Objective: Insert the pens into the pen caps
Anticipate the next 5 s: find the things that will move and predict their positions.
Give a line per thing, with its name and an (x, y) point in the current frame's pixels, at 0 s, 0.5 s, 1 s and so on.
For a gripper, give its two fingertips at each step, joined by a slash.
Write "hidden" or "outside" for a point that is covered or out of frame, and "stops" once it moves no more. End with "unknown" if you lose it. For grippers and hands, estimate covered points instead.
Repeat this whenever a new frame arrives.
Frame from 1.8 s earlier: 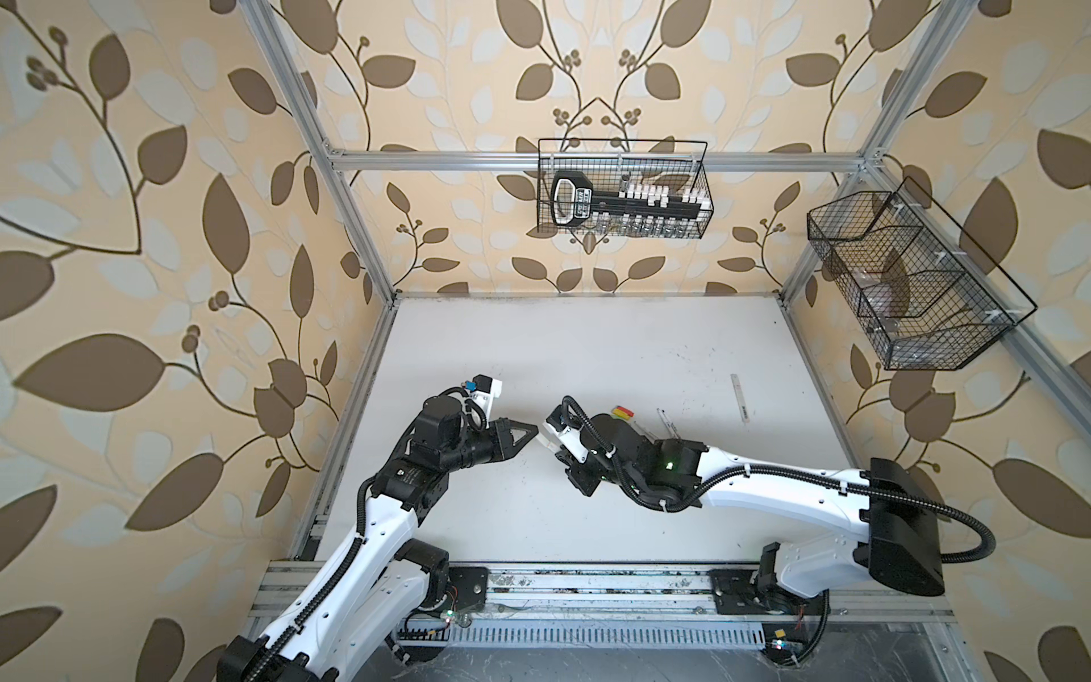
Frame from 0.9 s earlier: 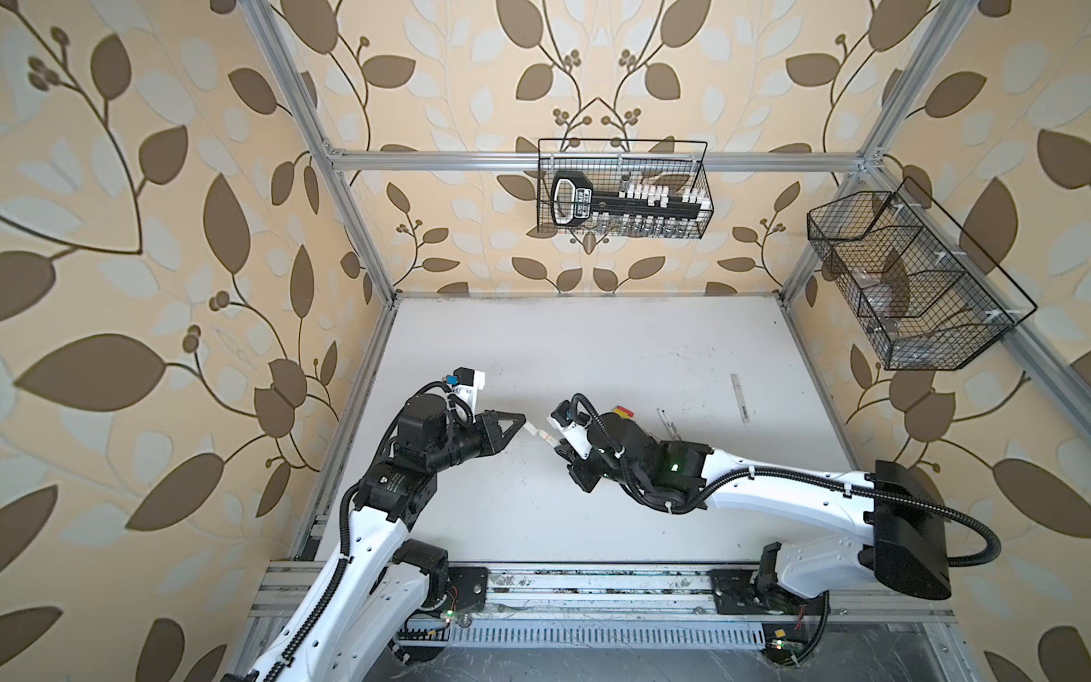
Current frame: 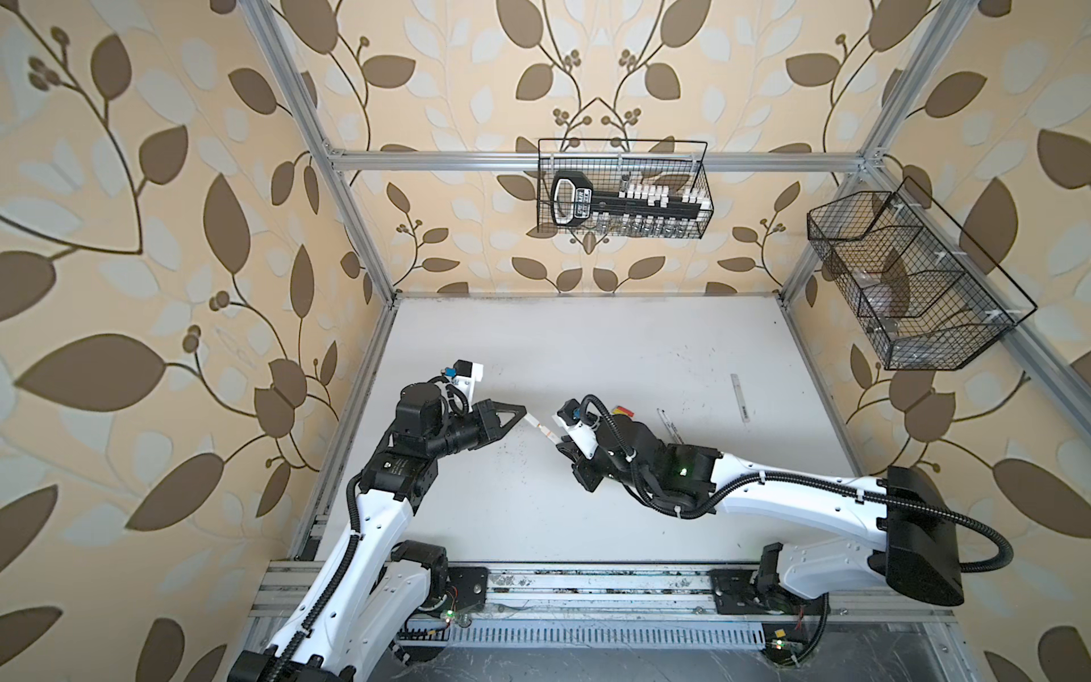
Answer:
left gripper: (527, 407)/(525, 413) (525, 406)/(524, 411) (525, 405)/(523, 411) (525, 405)/(523, 412) (526, 407)/(524, 414) (528, 407)/(526, 414) (530, 407)/(528, 413) (530, 407)/(528, 414) (533, 411)/(532, 417) (540, 416)/(538, 423) (545, 422)/(543, 429)

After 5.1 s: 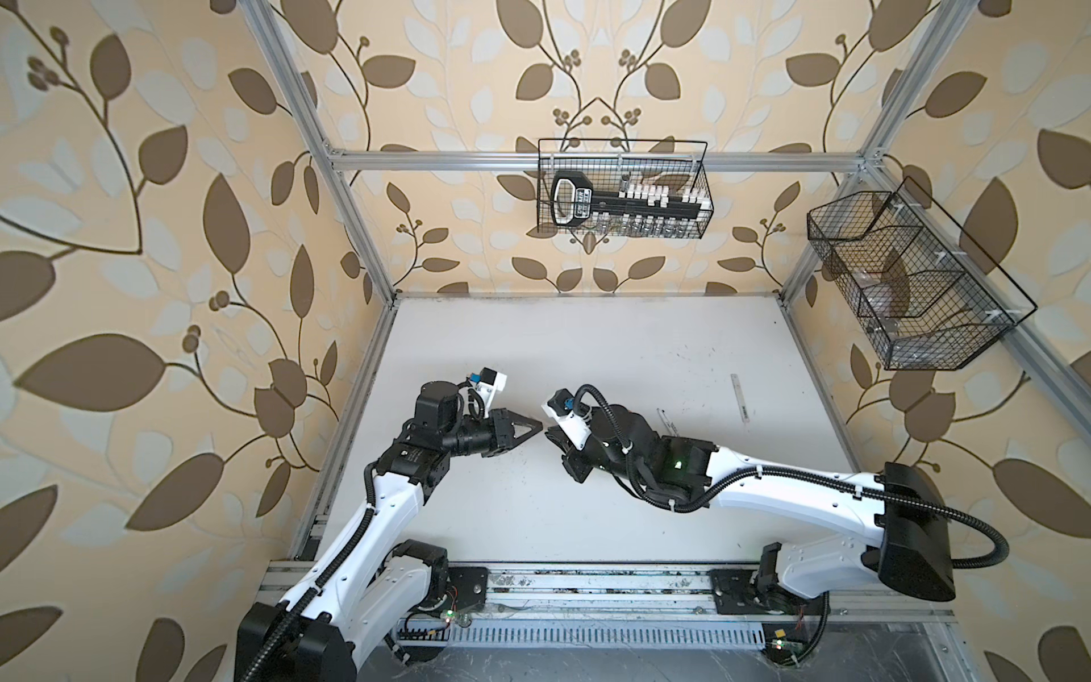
translucent pen cap: (545, 430) (530, 402) (527, 399) (526, 400) (525, 399) (525, 399) (525, 400) (527, 405) (529, 422) (532, 433) hidden
pale pink pen: (554, 436) (551, 404) (549, 401) (548, 401) (545, 401) (545, 401) (545, 401) (545, 402) (544, 413) (546, 423) (549, 430)
left gripper: (544, 423)/(542, 430) (539, 425)/(537, 431) (530, 406)/(528, 411) (530, 398)/(527, 404) (523, 382)/(520, 389) (527, 379)/(523, 385) (527, 381)/(524, 387) (531, 386)/(528, 393) (535, 404)/(528, 416) (543, 421)/(534, 433) (554, 426)/(545, 439)
right gripper: (545, 433)/(552, 428) (549, 428)/(556, 421) (569, 423)/(575, 418) (569, 413)/(572, 406) (566, 407)/(569, 399) (561, 404)/(565, 397) (557, 404)/(560, 397) (553, 401)/(556, 394) (548, 401)/(552, 394) (551, 403)/(554, 396) (551, 413)/(554, 405)

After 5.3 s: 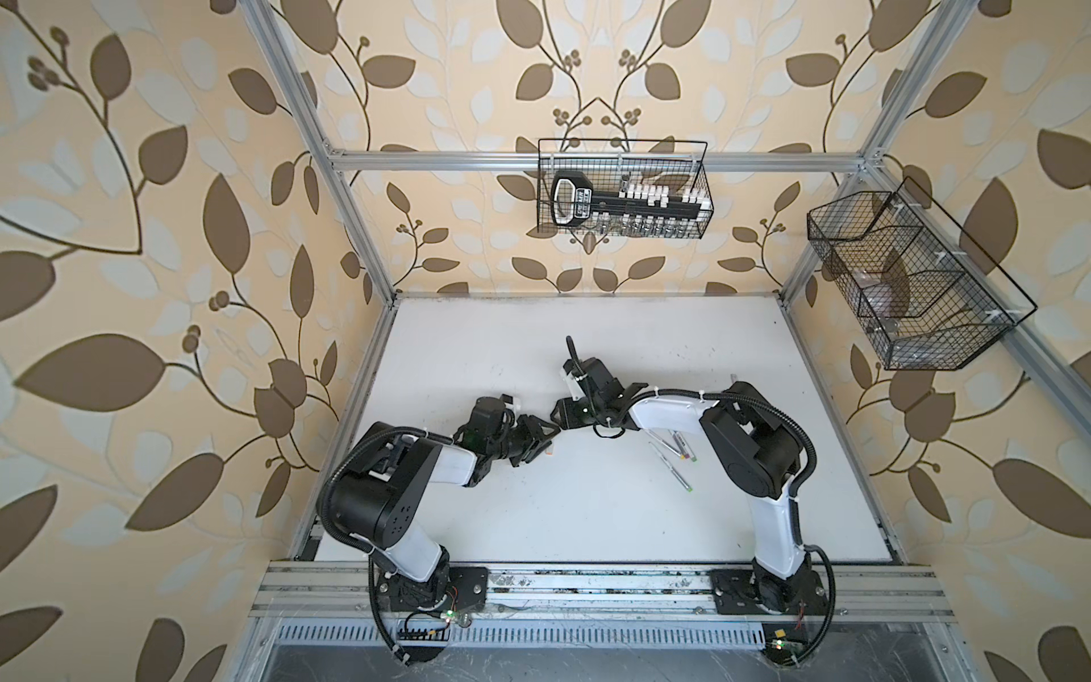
left gripper: (561, 430)/(552, 443) (539, 402)/(522, 421) (520, 407)/(501, 428) (518, 409)/(499, 430) (528, 408)/(517, 423) (538, 408)/(534, 416) (542, 407)/(538, 414) (549, 402)/(532, 418) (549, 398)/(527, 417) stops
right gripper: (551, 419)/(554, 411) (540, 435)/(547, 428) (540, 442)/(547, 436) (544, 436)/(551, 431) (550, 443)/(558, 438) (556, 450)/(565, 445) (557, 450)/(566, 445) (557, 442)/(566, 437) (604, 430)/(615, 426) (662, 419)/(676, 416) (709, 408)/(725, 406)

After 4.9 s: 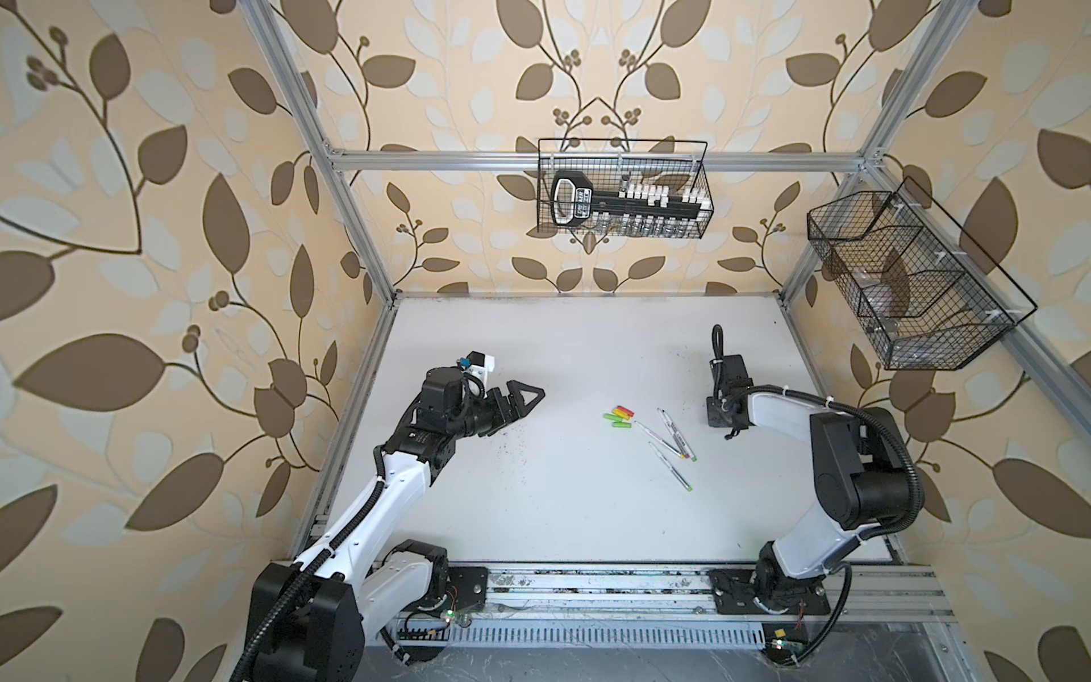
right gripper: (709, 409)/(725, 407) (689, 406)/(704, 404) (645, 418)/(657, 414) (621, 431)/(629, 425) (610, 429)/(619, 421) (603, 432)/(613, 423) (598, 424)/(607, 415) (592, 418)/(601, 410) (589, 420)/(599, 412) (582, 426)/(592, 418) (578, 438)/(588, 430)

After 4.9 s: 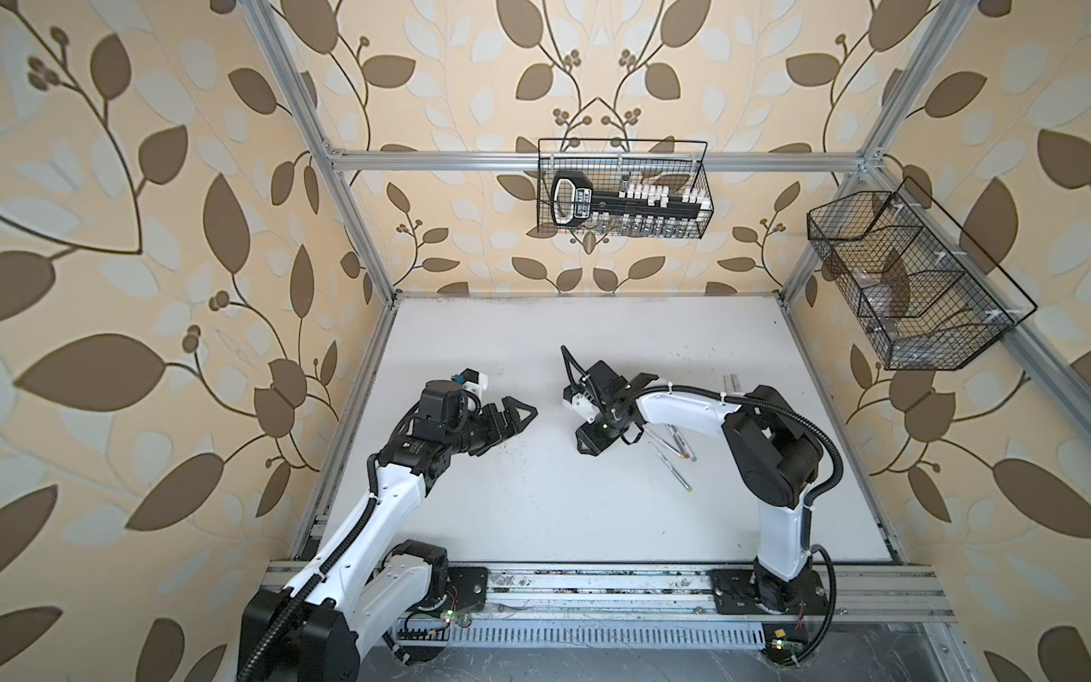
right gripper: (576, 436)/(586, 428) (589, 448)/(599, 439) (599, 438)/(608, 431) (604, 435)/(613, 429) (595, 450)/(602, 443) (608, 451)/(613, 445) (617, 445)/(622, 440) (612, 450)/(617, 445) (609, 454)/(614, 449) (591, 450)/(597, 444) (571, 443)/(578, 438)

